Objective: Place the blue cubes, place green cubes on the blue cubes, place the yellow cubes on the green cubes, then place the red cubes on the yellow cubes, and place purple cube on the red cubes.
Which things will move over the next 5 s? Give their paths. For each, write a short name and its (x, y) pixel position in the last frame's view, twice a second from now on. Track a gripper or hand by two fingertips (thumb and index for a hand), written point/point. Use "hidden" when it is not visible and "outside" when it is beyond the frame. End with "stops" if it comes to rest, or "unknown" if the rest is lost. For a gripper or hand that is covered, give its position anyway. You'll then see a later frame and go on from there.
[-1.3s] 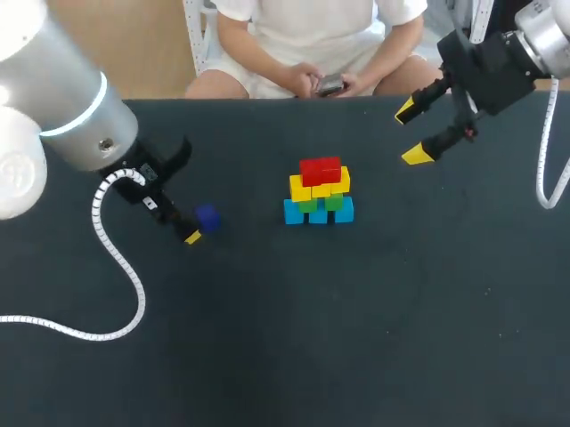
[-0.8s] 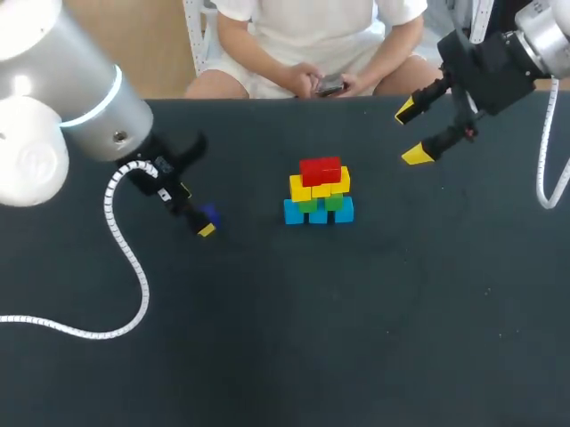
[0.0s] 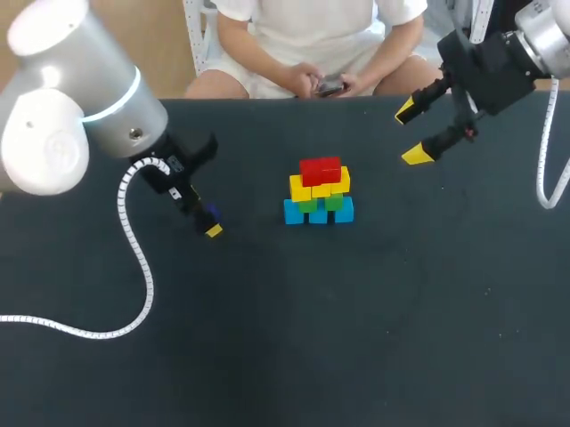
purple cube: (208, 218) (208, 218) (208, 218) (208, 218) (205, 215) (205, 210) (214, 189) (238, 163) (265, 150) (274, 149) (275, 152)
hand on the left: (322, 77)/(316, 88) (323, 77)/(316, 88) (324, 78)/(316, 89) (324, 79)/(316, 89) (324, 79)/(316, 88) (324, 79)/(316, 88) (325, 80)/(316, 89) (325, 80)/(316, 89) (325, 80)/(316, 89) (320, 47)/(313, 57) outside
hand on the right: (343, 77)/(331, 95) (342, 77)/(331, 95) (342, 78)/(331, 96) (341, 78)/(331, 96) (341, 77)/(331, 96) (342, 77)/(330, 95) (343, 78)/(331, 96) (343, 78)/(331, 96) (343, 77)/(331, 96) (346, 71)/(326, 83) (354, 61)/(322, 64)
robot's left gripper: (194, 202)/(214, 231) (190, 199)/(210, 228) (188, 197)/(206, 226) (193, 195)/(210, 225) (195, 203)/(202, 217) (198, 203)/(203, 214) (203, 184)/(207, 196) (235, 150)/(237, 163) (264, 139)/(265, 152) (273, 140)/(274, 154) (274, 143)/(275, 156)

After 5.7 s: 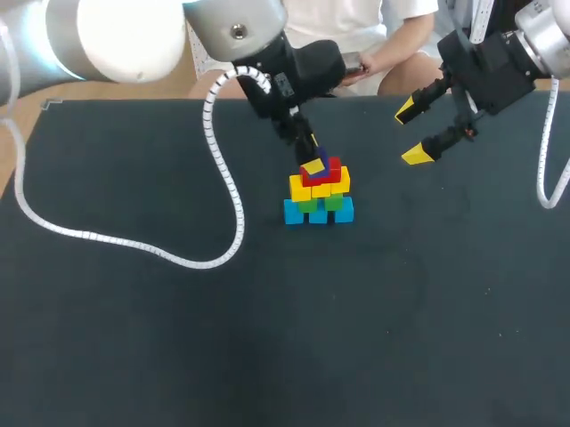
purple cube: (316, 164) (332, 172) (334, 174) (332, 173) (329, 171) (329, 169) (328, 167) (326, 165) (325, 162) stops
hand on the left: outside outside (353, 4)/(357, 11) outside (381, 26)/(388, 30) stops
hand on the right: (360, 58)/(338, 81) (360, 59)/(341, 77) (356, 38)/(326, 43) (313, 9)/(308, 17) (307, 16)/(304, 26) (307, 20)/(304, 30) (308, 22)/(304, 32) (308, 22)/(305, 34) stops
robot's left gripper: (313, 154)/(316, 167) (329, 163)/(332, 176) (330, 165)/(333, 178) (328, 165)/(332, 178) (326, 163)/(329, 176) (325, 160)/(328, 173) (324, 158)/(327, 171) (323, 158)/(326, 170) stops

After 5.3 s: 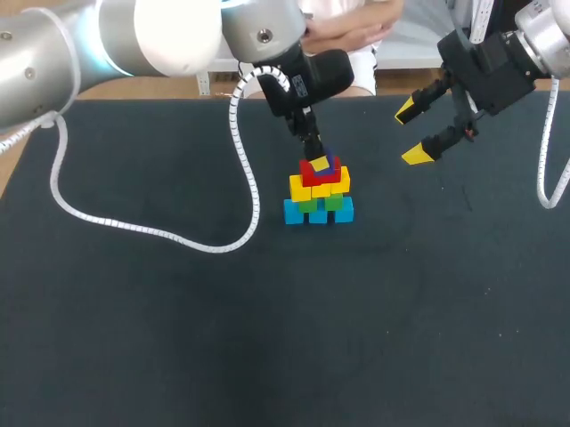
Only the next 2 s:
robot's left gripper: (318, 154)/(322, 165) (319, 152)/(322, 164) (319, 153)/(322, 164) (319, 151)/(322, 162) (317, 141)/(325, 170)

